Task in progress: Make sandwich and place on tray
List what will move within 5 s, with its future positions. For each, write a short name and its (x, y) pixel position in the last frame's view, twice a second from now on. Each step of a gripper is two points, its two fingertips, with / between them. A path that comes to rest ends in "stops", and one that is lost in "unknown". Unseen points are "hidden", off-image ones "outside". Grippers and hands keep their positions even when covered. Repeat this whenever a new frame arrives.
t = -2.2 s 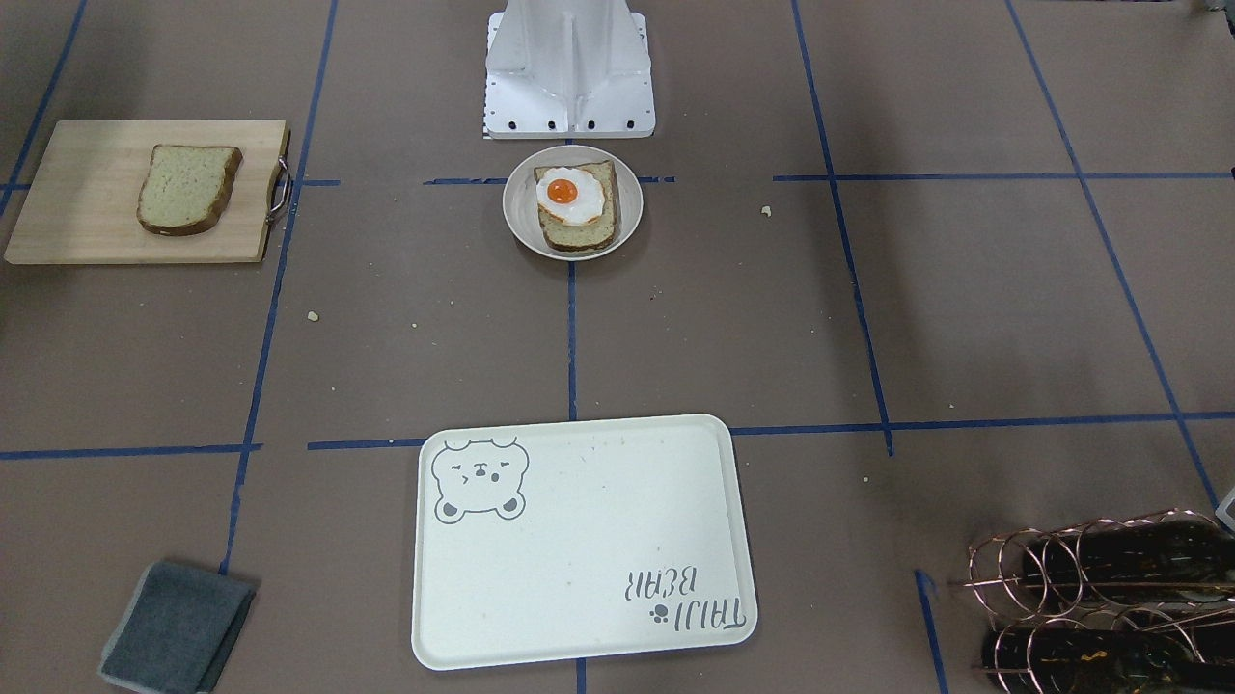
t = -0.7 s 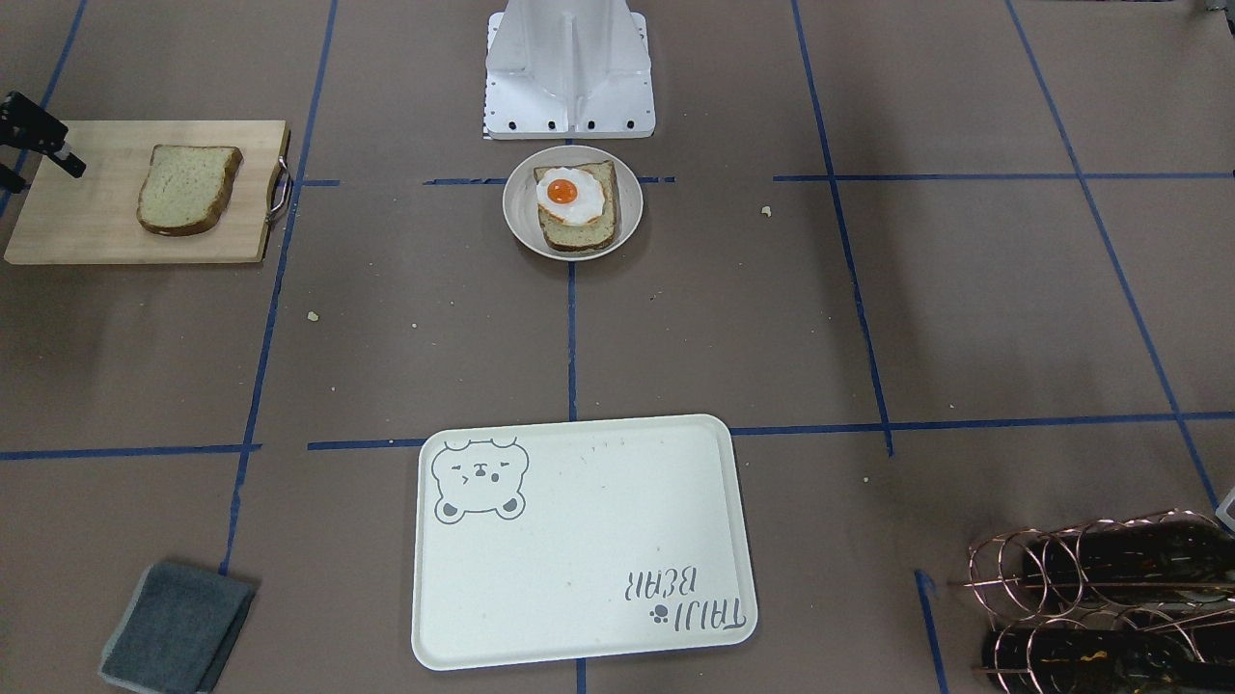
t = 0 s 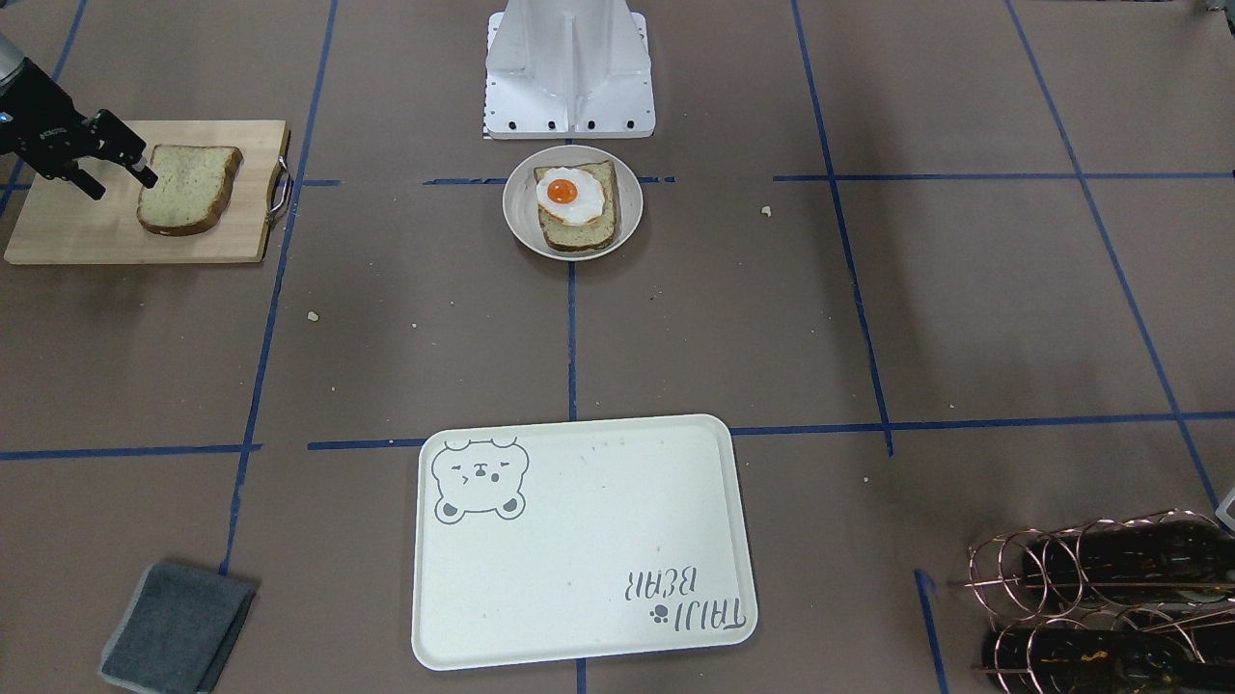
plain bread slice: (189, 189) (189, 189) (194, 185) (211, 173) (228, 160) (317, 165) (441, 179) (565, 192) (586, 201) stops
robot's right gripper: (153, 186)/(104, 196) (162, 185)/(120, 194) (166, 185)/(131, 193) (159, 190)/(151, 191) (177, 171)/(174, 172) (265, 144)/(262, 145) (449, 175)/(447, 176) (551, 191)/(548, 192) (557, 203)/(554, 205) (552, 201)/(544, 204) (488, 210)/(438, 218)

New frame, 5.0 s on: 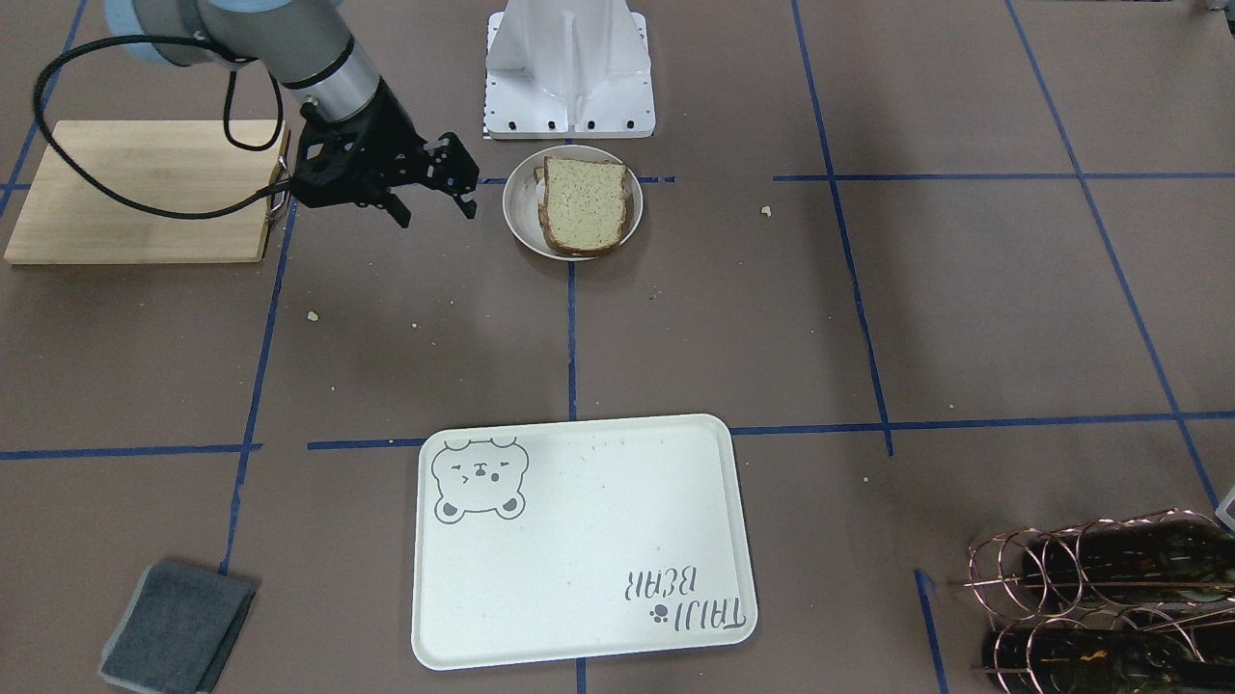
plain bread slice: (585, 204) (585, 204) (585, 204) (585, 204) (583, 202) (579, 195) (574, 188) (569, 196) (562, 231) (541, 363) (547, 433)
round white plate: (571, 202) (571, 202) (571, 202) (571, 202) (571, 201) (570, 197) (570, 193) (567, 204) (562, 238) (546, 365) (551, 431)
bread slice with egg topping: (577, 204) (577, 204) (577, 204) (577, 204) (576, 203) (574, 198) (572, 194) (569, 204) (564, 238) (546, 367) (551, 433)
robot's left gripper: outside outside (1145, 285)/(1066, 231) (817, 237)/(762, 188) (704, 206)/(656, 185) (658, 201)/(629, 192) (642, 201)/(623, 195) (633, 197)/(631, 196) (635, 237)/(633, 236) (629, 370)/(626, 369) (625, 479)/(622, 478)
robot's right gripper: (474, 215)/(419, 223) (218, 278)/(139, 289) outside outside outside outside stops

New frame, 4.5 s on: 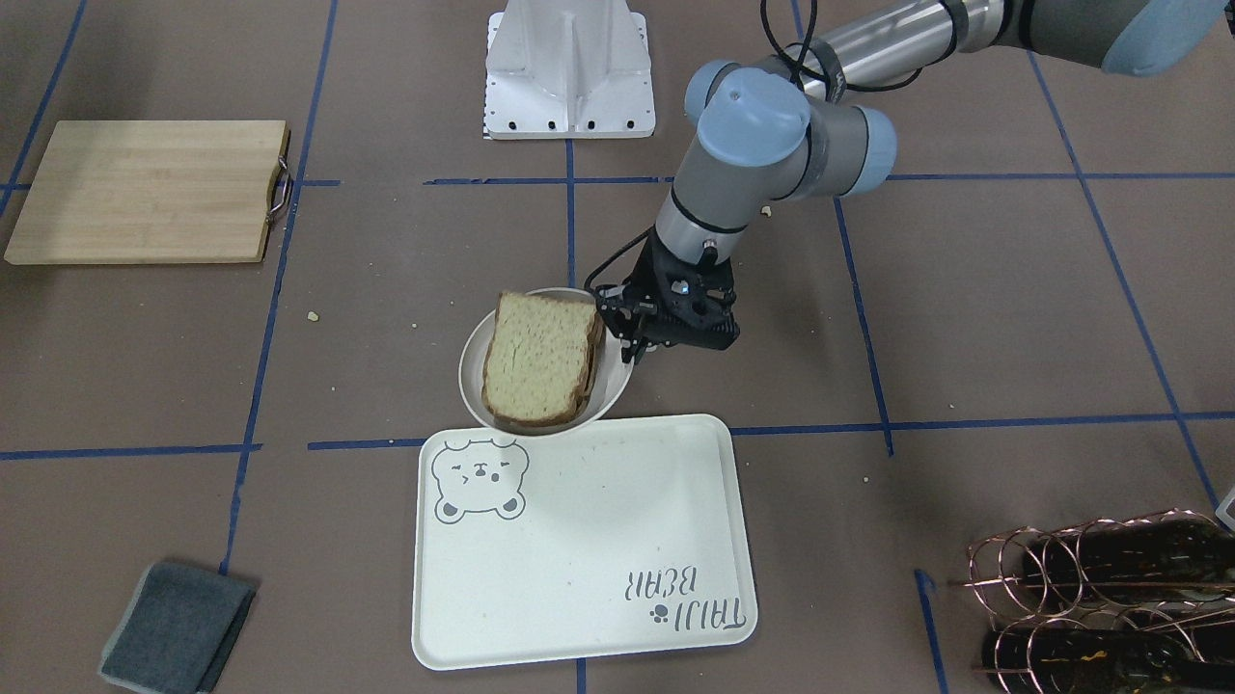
plain bread slice: (540, 359) (547, 429) (554, 499) (557, 521) stops
round white plate: (546, 360) (551, 427) (556, 493) (558, 513) stops
bread slice with egg topping: (546, 362) (551, 428) (556, 495) (558, 515) stops
robot's left gripper: (630, 359)/(627, 359) (624, 475)/(621, 474) (635, 504)/(632, 503) (739, 513)/(682, 499) (883, 415)/(802, 389) (1069, 313)/(986, 279) (1194, 252)/(1118, 226) outside/(1194, 181) outside outside outside

